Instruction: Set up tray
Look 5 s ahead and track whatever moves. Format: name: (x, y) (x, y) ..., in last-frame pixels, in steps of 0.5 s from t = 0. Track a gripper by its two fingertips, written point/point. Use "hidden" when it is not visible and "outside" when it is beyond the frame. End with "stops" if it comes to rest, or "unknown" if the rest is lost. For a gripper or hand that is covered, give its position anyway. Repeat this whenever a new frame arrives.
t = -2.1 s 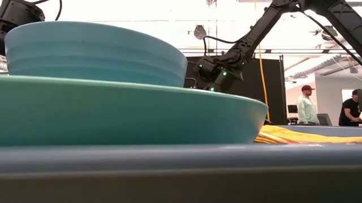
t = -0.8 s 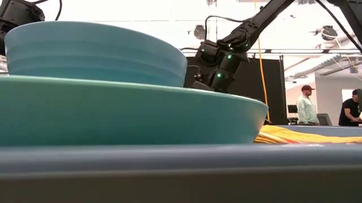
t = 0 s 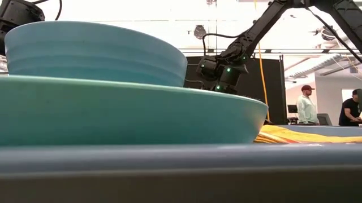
orange-handled spoon: hidden hidden (201, 81) (284, 58) (314, 83) (314, 104) (320, 112) (314, 135) (301, 136) (294, 137) (291, 137)
blue bowl: (96, 61) (96, 61) (96, 61) (96, 61) (96, 61) (96, 61) (96, 61) (88, 61) (82, 62) (79, 63) (79, 63)
green plate: (123, 114) (123, 114) (123, 114) (123, 114) (123, 114) (123, 114) (123, 114) (115, 114) (109, 115) (106, 115) (106, 115)
yellow cloth napkin: (305, 137) (305, 137) (305, 137) (305, 137) (305, 137) (305, 137) (305, 137) (300, 138) (295, 138) (292, 138) (292, 138)
right gripper: (208, 126)/(212, 127) (203, 106)/(206, 107) (197, 86)/(201, 88) (264, 61)/(267, 65) (281, 84)/(284, 90) (273, 99)/(279, 104) (288, 110)/(295, 117) (284, 131)/(291, 137) (277, 128)/(285, 136) (266, 115)/(275, 124) (258, 88)/(266, 94)

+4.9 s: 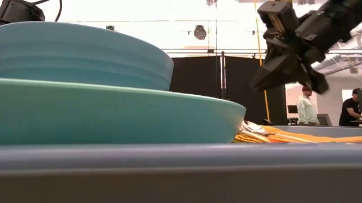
orange-handled spoon: (291, 137) (291, 137) (291, 137) (291, 137) (291, 137) (291, 137) (291, 137) (290, 137) (290, 137) (284, 138) (286, 136)
yellow-handled knife: hidden hidden hidden hidden hidden (253, 85) (273, 98) (299, 114) (324, 130) (318, 133) (325, 135)
right gripper: (250, 85)/(259, 91) (291, 101)/(297, 103) (285, 122)/(294, 123) (275, 114)/(284, 116) (267, 99)/(274, 101) (259, 84)/(264, 87) (278, 94)/(284, 97) (304, 111)/(310, 113) (329, 127)/(337, 130) (316, 130)/(334, 132) (334, 118)/(352, 132)

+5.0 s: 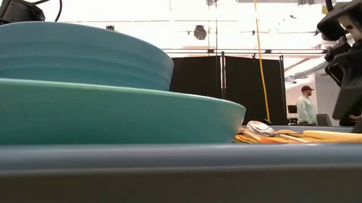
right gripper: (334, 118)/(352, 132) (319, 92)/(331, 103) (285, 34)/(289, 39) (277, 15)/(278, 21) (269, 27)/(266, 33) (268, 27)/(265, 34) (271, 31)/(268, 37) (269, 41)/(266, 47) (266, 50)/(264, 56) (264, 49)/(262, 54) (270, 50)/(270, 54)
left gripper: (105, 68)/(103, 73) (105, 68)/(103, 73) (105, 68)/(103, 73) (105, 68)/(103, 73) (105, 68)/(103, 73) (104, 64)/(103, 69) (103, 52)/(102, 57) (104, 51)/(103, 57) (105, 51)/(104, 57) stops

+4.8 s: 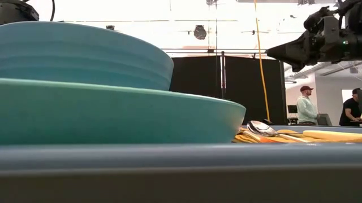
right gripper: (267, 50)/(266, 55) (275, 50)/(275, 54) stops

